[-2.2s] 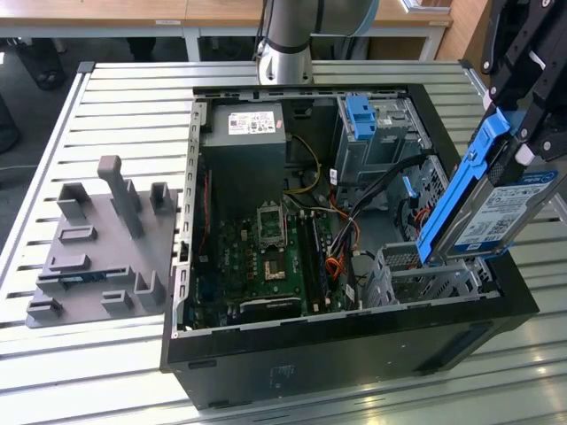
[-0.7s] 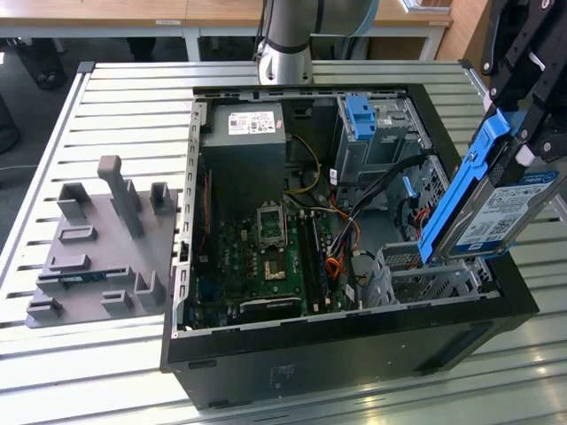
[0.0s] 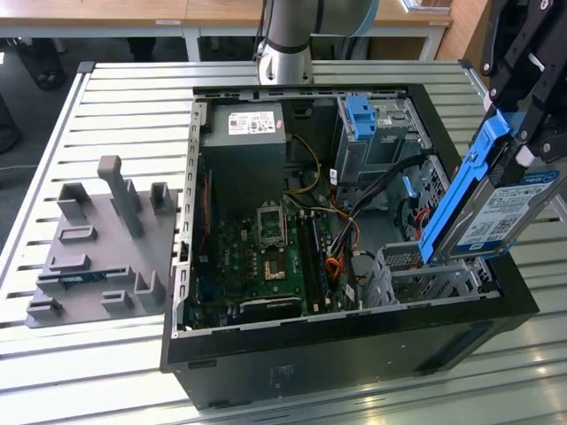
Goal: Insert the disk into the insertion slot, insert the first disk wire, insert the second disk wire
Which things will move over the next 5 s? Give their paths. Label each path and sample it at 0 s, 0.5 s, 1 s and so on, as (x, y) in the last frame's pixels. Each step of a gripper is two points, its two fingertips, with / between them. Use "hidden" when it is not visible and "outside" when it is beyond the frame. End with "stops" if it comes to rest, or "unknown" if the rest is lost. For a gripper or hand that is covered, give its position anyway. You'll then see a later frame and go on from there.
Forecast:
hard disk in blue caddy: (501, 189) (497, 190) (493, 190) (489, 191) (484, 192) (479, 194) (475, 196) (471, 197) (467, 198) (464, 200) (461, 201)
gripper: (483, 144)/(501, 168) (478, 146)/(496, 170) (475, 146)/(493, 170) (468, 148)/(485, 172) (464, 150)/(481, 174) (459, 152)/(476, 176) (454, 153)/(470, 176) (447, 153)/(463, 177) (444, 157)/(459, 181) (441, 160)/(456, 183) (438, 161)/(453, 184)

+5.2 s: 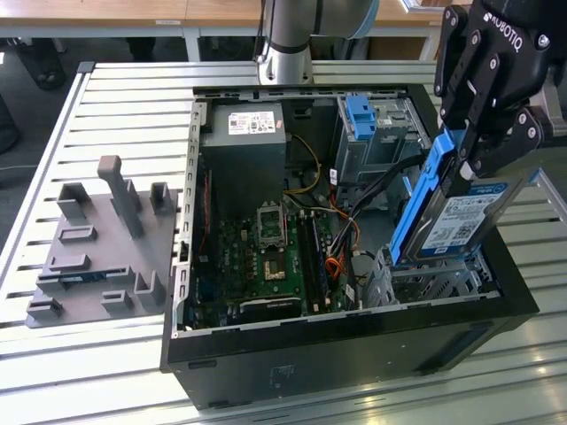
hard disk in blue caddy: (460, 202) (457, 203) (454, 204) (452, 205) (451, 207) (450, 209) (449, 211) (448, 213) (447, 214) stops
gripper: (437, 162)/(451, 185) (434, 164)/(448, 186) (431, 165)/(445, 187) (429, 166)/(443, 189) (428, 169)/(442, 191) (427, 172)/(441, 194) (427, 173)/(440, 195) (426, 174)/(439, 197) (426, 176)/(439, 198) stops

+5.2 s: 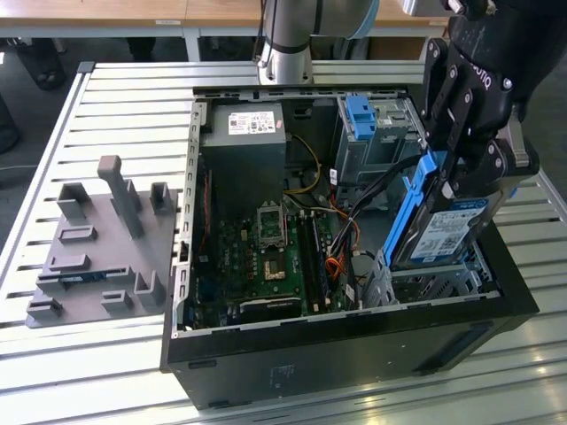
hard disk in blue caddy: (445, 218) (444, 219) (442, 221) (441, 223) (440, 224) (439, 226) (438, 227) (437, 228) stops
gripper: (424, 180)/(436, 202) (422, 183)/(434, 205) (421, 185)/(433, 207) (420, 187)/(433, 209) (420, 189)/(432, 211) (419, 191)/(431, 213) (418, 192)/(430, 214) (417, 194)/(429, 215) (417, 195)/(429, 217) stops

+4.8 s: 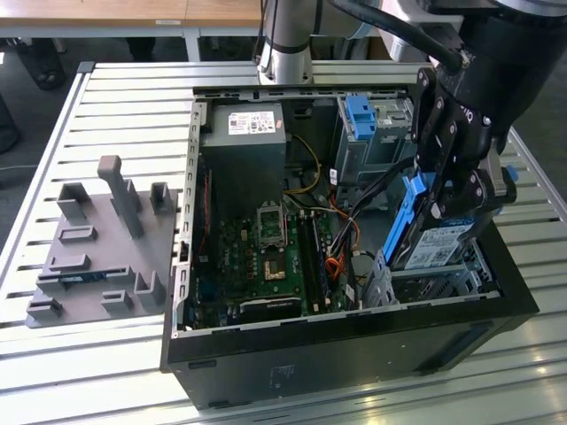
hard disk in blue caddy: (435, 231) (434, 232) (434, 233) (433, 234) (433, 235) (432, 236) (432, 236) (430, 239) (428, 243) (426, 247) (426, 248)
gripper: (416, 198)/(428, 219) (415, 199)/(427, 220) (415, 200)/(427, 221) (415, 201)/(426, 222) (414, 202)/(426, 223) (414, 202)/(426, 224) (414, 203)/(425, 224) (413, 204)/(425, 225) (411, 209)/(423, 230) (409, 216)/(420, 237) (408, 216)/(419, 237)

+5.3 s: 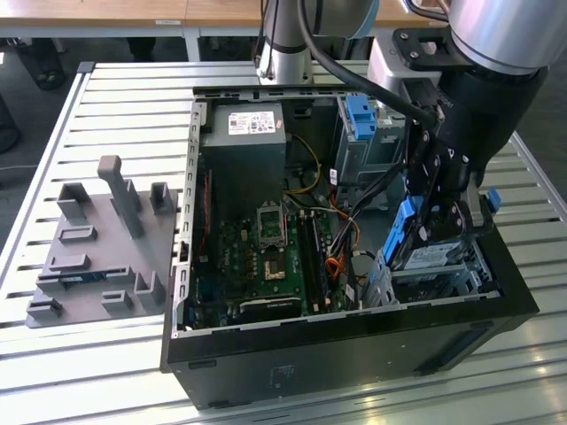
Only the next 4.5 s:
hard disk in blue caddy: (425, 248) (423, 252) (420, 259) (412, 277) stops
gripper: (408, 217)/(419, 238) (406, 219)/(417, 240) (405, 221)/(416, 243) (403, 221)/(416, 247) (407, 228)/(415, 244) (413, 236)/(414, 238) (413, 237)/(414, 238) (414, 237)/(414, 238) (415, 237)/(415, 238) (420, 236)/(420, 237)

